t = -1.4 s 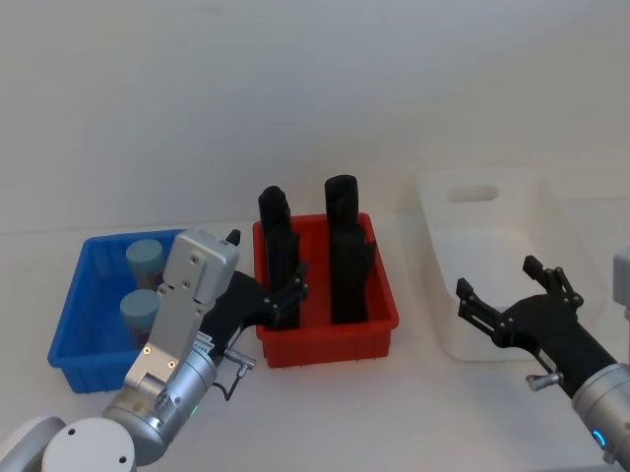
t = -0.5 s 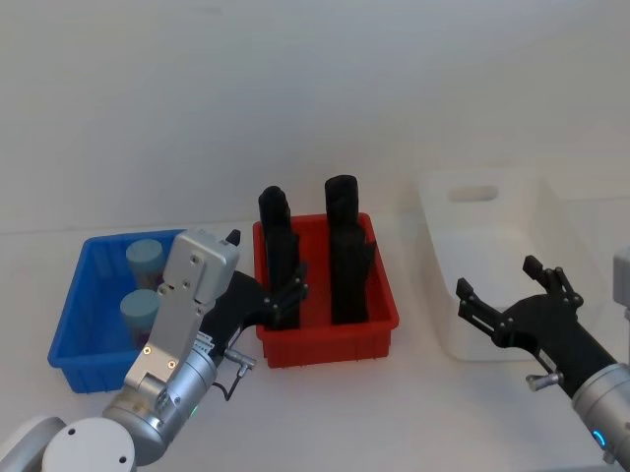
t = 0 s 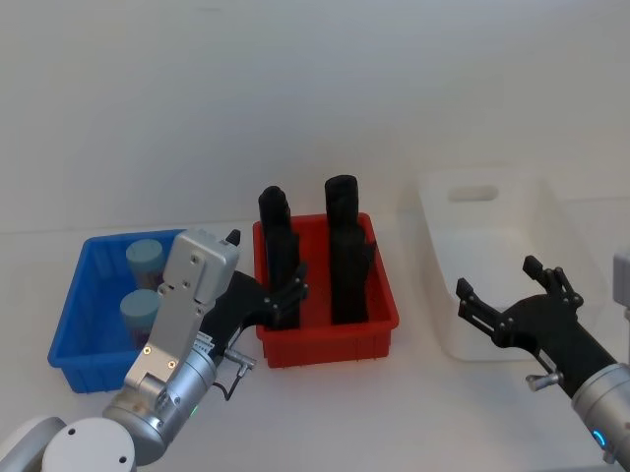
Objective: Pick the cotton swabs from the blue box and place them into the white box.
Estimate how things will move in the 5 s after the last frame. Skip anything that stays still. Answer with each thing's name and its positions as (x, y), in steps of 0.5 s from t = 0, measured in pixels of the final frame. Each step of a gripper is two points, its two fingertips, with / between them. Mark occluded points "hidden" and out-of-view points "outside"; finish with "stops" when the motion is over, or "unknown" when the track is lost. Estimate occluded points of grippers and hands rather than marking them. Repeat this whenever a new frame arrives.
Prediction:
cotton swab jar with blue lid: (143, 320) (143, 320) (143, 320) (143, 320) (143, 320) (143, 320) (143, 320) (144, 319) (147, 310) (157, 284) (193, 269)
robot's left gripper: (235, 239)/(299, 269) (236, 239)/(299, 269) (223, 238)/(286, 265) (182, 247)/(242, 265) (133, 269)/(192, 281) (108, 291)/(167, 301) (103, 302)/(160, 311) (121, 304)/(158, 309) (121, 292)/(159, 298) (133, 259)/(172, 271) (166, 236)/(204, 255)

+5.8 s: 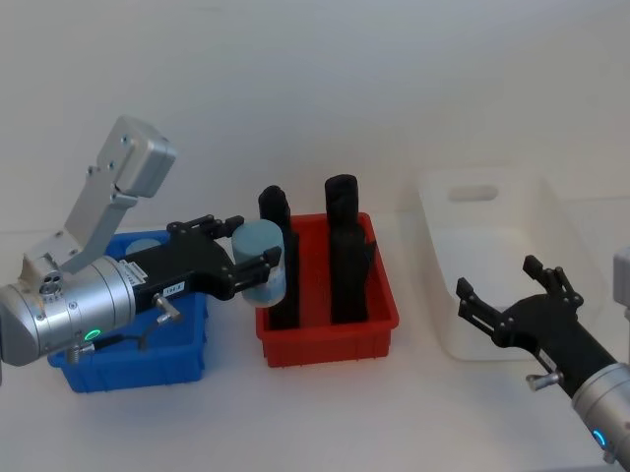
cotton swab jar with blue lid: (260, 263) (267, 263) (275, 264) (281, 265) (281, 265) (281, 265) (280, 261) (279, 257) (325, 236) (407, 219) (454, 239)
robot's left gripper: (241, 228)/(274, 256) (255, 228)/(286, 258) (260, 228)/(291, 259) (261, 228)/(292, 259) (261, 228)/(292, 259) (261, 228)/(292, 259) (260, 228)/(292, 259) (252, 222)/(299, 268) stops
robot's right gripper: (461, 285)/(525, 262) (444, 290)/(506, 263) (388, 305)/(444, 267) (317, 324)/(366, 274) (279, 324)/(325, 271) (266, 302)/(310, 254) (257, 284)/(286, 253) (256, 277)/(286, 247) (297, 255)/(330, 231) (380, 233)/(417, 217) (468, 228)/(508, 219)

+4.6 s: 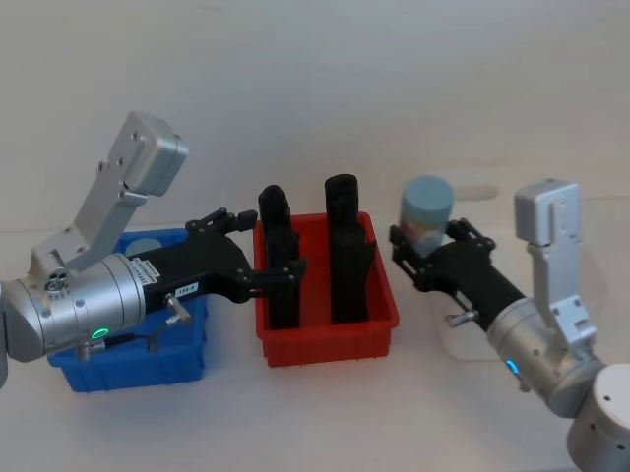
cotton swab jar with blue lid: (424, 216) (462, 244) (499, 272) (524, 288) stops
robot's left gripper: (252, 222)/(299, 267) (252, 222)/(299, 267) (252, 222)/(299, 268) (252, 222)/(299, 267) (252, 222)/(299, 267) (251, 222)/(302, 266) (247, 226)/(303, 265) (241, 233)/(302, 267) (236, 239)/(299, 269) stops
robot's right gripper: (397, 231)/(435, 216) (487, 231)/(527, 224) (526, 243)/(569, 239) (526, 240)/(587, 235) (539, 222)/(603, 218) (519, 236)/(584, 227) (482, 266)/(546, 248) (461, 286)/(525, 263) (461, 285)/(525, 262) (461, 285)/(525, 262) (438, 275)/(497, 251)

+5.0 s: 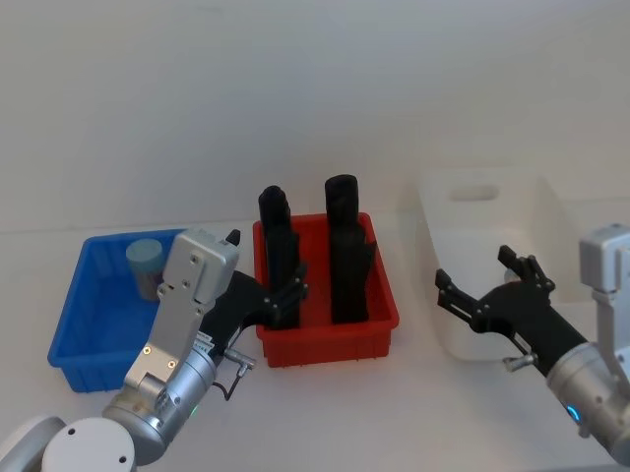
black bag roll: (349, 275) (349, 275) (349, 275) (349, 275) (346, 275) (361, 252) (381, 225) (401, 198) (468, 189) (493, 229) (489, 250)
robot's right gripper: (438, 275)/(497, 251) (394, 268)/(445, 240) (353, 268)/(398, 238) (327, 265)/(368, 234) (319, 263)/(351, 239) (321, 254)/(342, 237) (339, 213)/(362, 197) (386, 172)/(414, 159) (458, 160)/(489, 149) (483, 179)/(517, 168) (473, 195)/(531, 176)

